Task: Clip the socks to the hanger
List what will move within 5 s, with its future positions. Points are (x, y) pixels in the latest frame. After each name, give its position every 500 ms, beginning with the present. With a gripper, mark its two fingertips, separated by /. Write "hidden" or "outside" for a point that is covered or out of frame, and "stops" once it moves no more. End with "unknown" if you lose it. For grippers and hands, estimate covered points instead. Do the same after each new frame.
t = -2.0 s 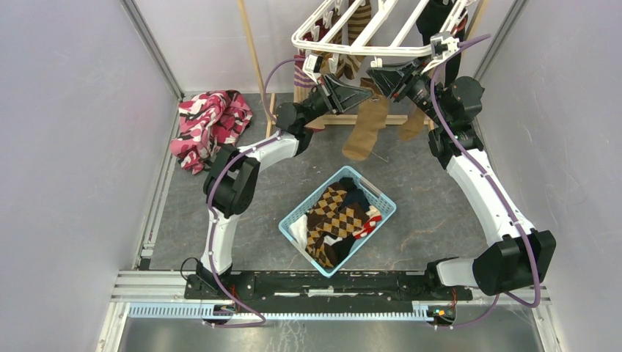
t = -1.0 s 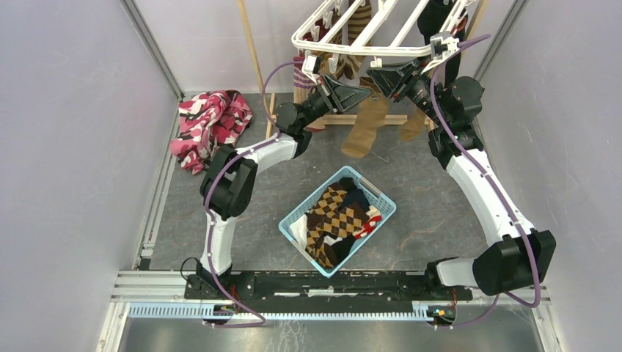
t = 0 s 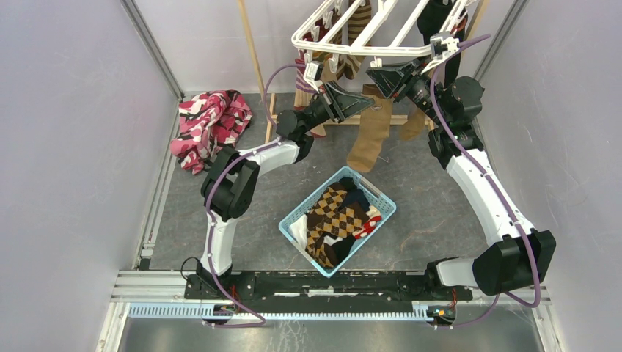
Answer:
tan brown sock: (371, 128) (370, 123) (370, 121) (370, 119) (367, 117) (366, 119) (367, 120) (360, 131) (354, 140) (342, 150) (334, 153)
robot's left gripper: (374, 99)/(374, 99) (373, 99)/(373, 99) (374, 96)/(374, 96) (372, 91)/(372, 91) (370, 86)/(370, 86) (370, 87)/(370, 87) (369, 87)/(369, 87) (366, 108)/(366, 108) (360, 124)/(360, 124) (345, 140)/(345, 140) (331, 138)/(331, 138)
robot's right gripper: (368, 69)/(372, 67) (368, 70)/(372, 67) (368, 70)/(372, 67) (368, 71)/(372, 68) (368, 71)/(372, 68) (362, 76)/(371, 71) (361, 79)/(377, 70) (366, 77)/(382, 65) (374, 99)/(393, 74) (380, 141)/(396, 105) (362, 139)/(373, 104)

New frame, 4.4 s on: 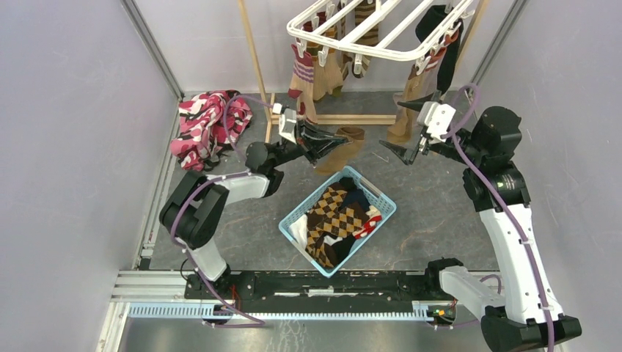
tan brown sock: (343, 150) (335, 153) (327, 142) (318, 123) (311, 119) (312, 115) (313, 112) (314, 110) stops
robot's left gripper: (347, 138)/(347, 138) (331, 139)/(331, 139) (327, 120)/(327, 120) (319, 101)/(319, 101) (314, 88)/(314, 88) (314, 81)/(314, 81) stops
robot's right gripper: (381, 139)/(398, 103) (365, 141)/(376, 106) (362, 122)/(385, 95) (349, 80)/(377, 54) (344, 76)/(371, 56) (338, 69)/(363, 50) (339, 64)/(360, 47) (340, 63)/(359, 48) (343, 60)/(360, 48) (346, 57)/(358, 49) (350, 54)/(356, 50)

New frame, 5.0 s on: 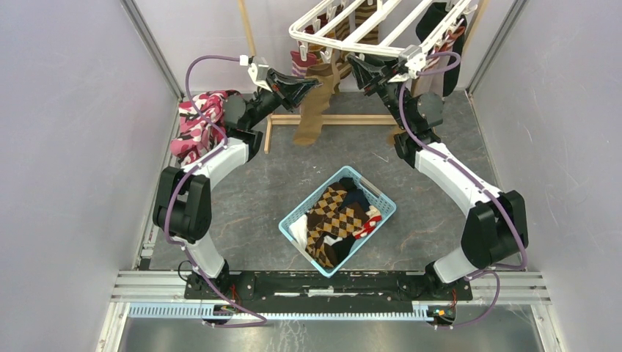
tan brown sock: (315, 106) (327, 111) (339, 116) (340, 112) (345, 108) (348, 109) (349, 109) (350, 110) stops
robot's left gripper: (317, 79)/(317, 79) (328, 84)/(328, 84) (345, 87)/(345, 87) (347, 84)/(347, 84) (352, 85)/(352, 85) (357, 82)/(357, 82) stops

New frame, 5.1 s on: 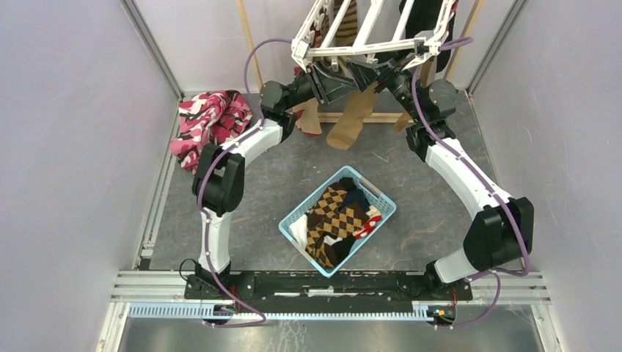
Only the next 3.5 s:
tan brown sock: (354, 113) (378, 115) (350, 110) (343, 107) (318, 107) (329, 104) (329, 108) (314, 106)
white clip hanger: (376, 5) (363, 11) (354, 11) (358, 13) (360, 18) (362, 22) (359, 20) (355, 17)
robot's left gripper: (358, 83)/(357, 86) (340, 94)/(343, 100) (333, 107)/(340, 113) (317, 125)/(325, 135) (279, 106)/(298, 117) (255, 111)/(276, 116) (255, 108)/(277, 112) (255, 106)/(277, 110)
robot's right gripper: (348, 60)/(365, 50) (358, 75)/(382, 61) (365, 99)/(389, 81) (381, 120)/(405, 97) (408, 116)/(442, 101) (426, 109)/(465, 98) (428, 105)/(468, 95) (427, 103)/(466, 93)

